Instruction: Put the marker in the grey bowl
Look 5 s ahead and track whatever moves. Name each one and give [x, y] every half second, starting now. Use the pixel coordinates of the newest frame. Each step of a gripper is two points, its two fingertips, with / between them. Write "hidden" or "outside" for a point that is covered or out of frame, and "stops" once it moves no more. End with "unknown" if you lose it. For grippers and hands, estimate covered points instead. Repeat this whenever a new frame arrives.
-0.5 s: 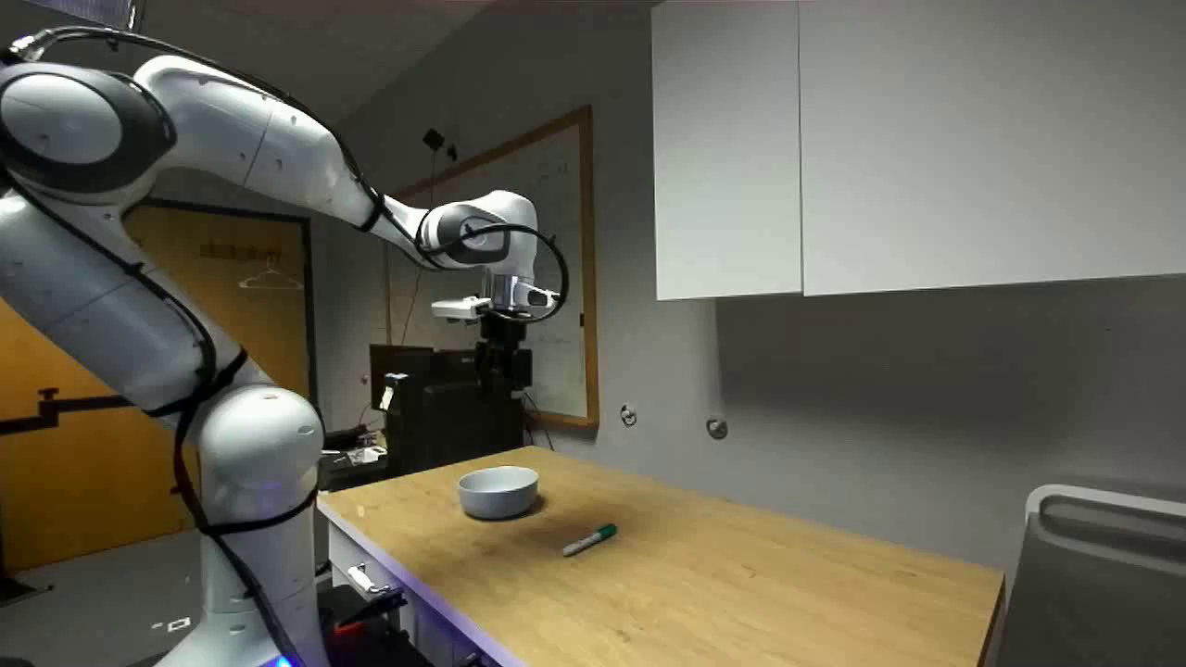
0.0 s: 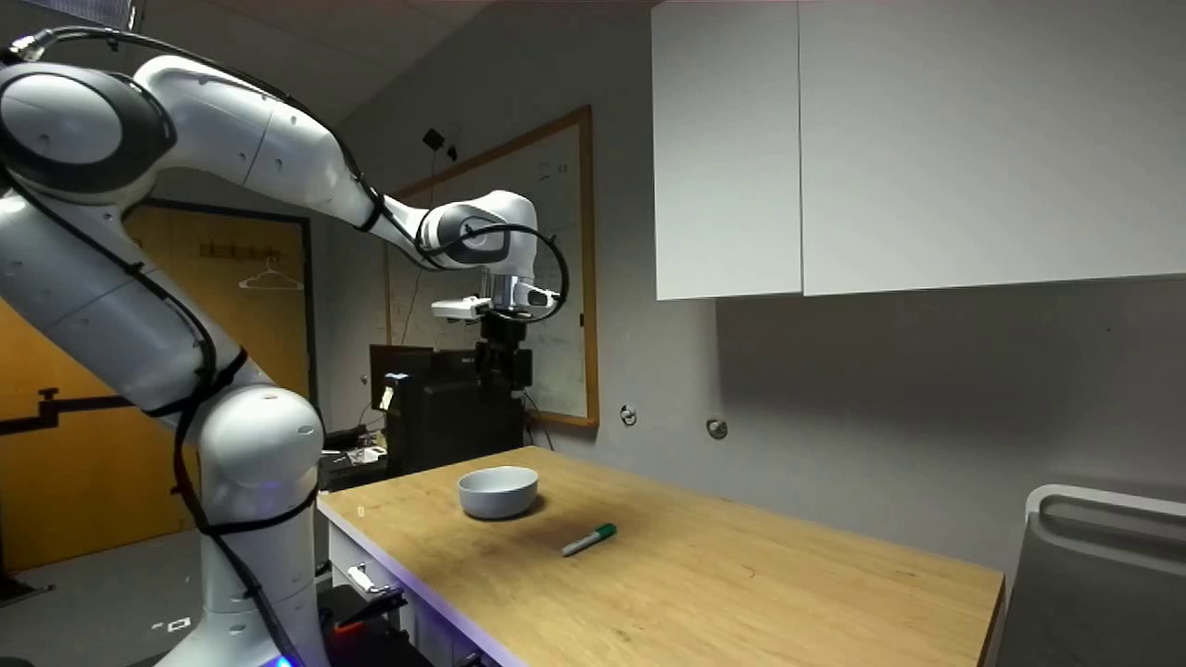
gripper: [513, 411]/[487, 401] [518, 414]/[493, 404] [550, 438]/[526, 426] [569, 479]/[547, 466] [584, 506]/[560, 495] [577, 525]/[551, 515] [583, 530]/[555, 519] [590, 533]/[564, 517] [590, 552]/[566, 534] [584, 550]/[574, 542] [587, 542]/[584, 540]

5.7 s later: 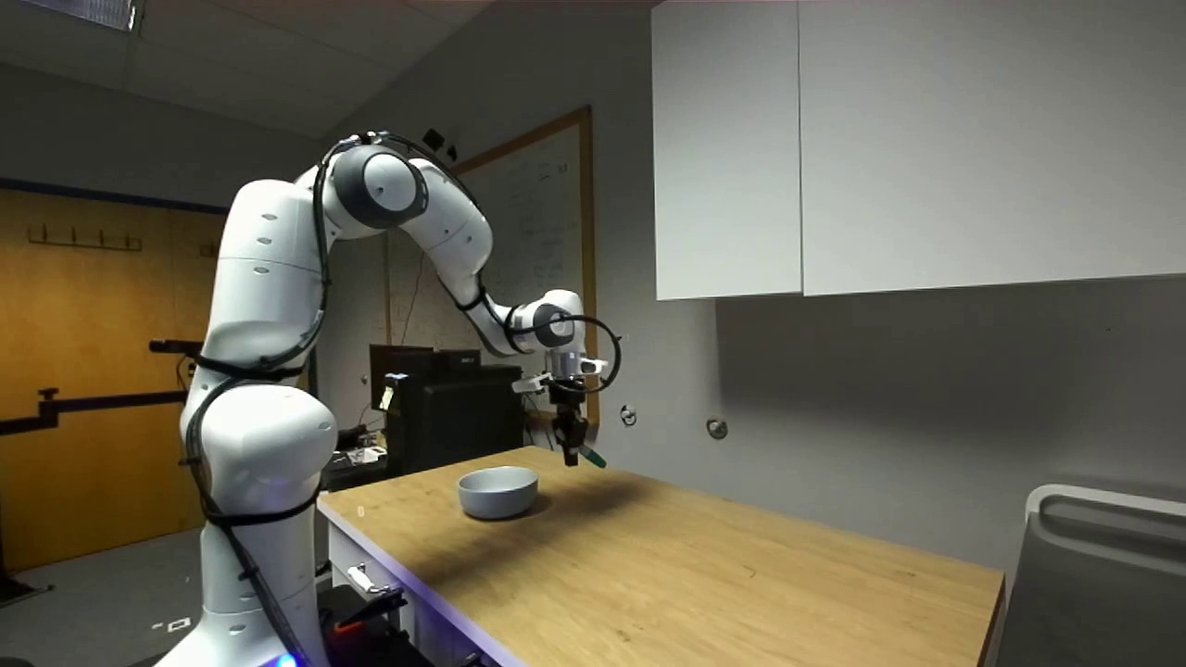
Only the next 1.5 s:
marker with green cap: [584, 452] [545, 438] [511, 447] [486, 471]
gripper: [573, 463]/[571, 463] [539, 451]/[537, 450] [500, 453]/[498, 453] [469, 468]/[462, 468]

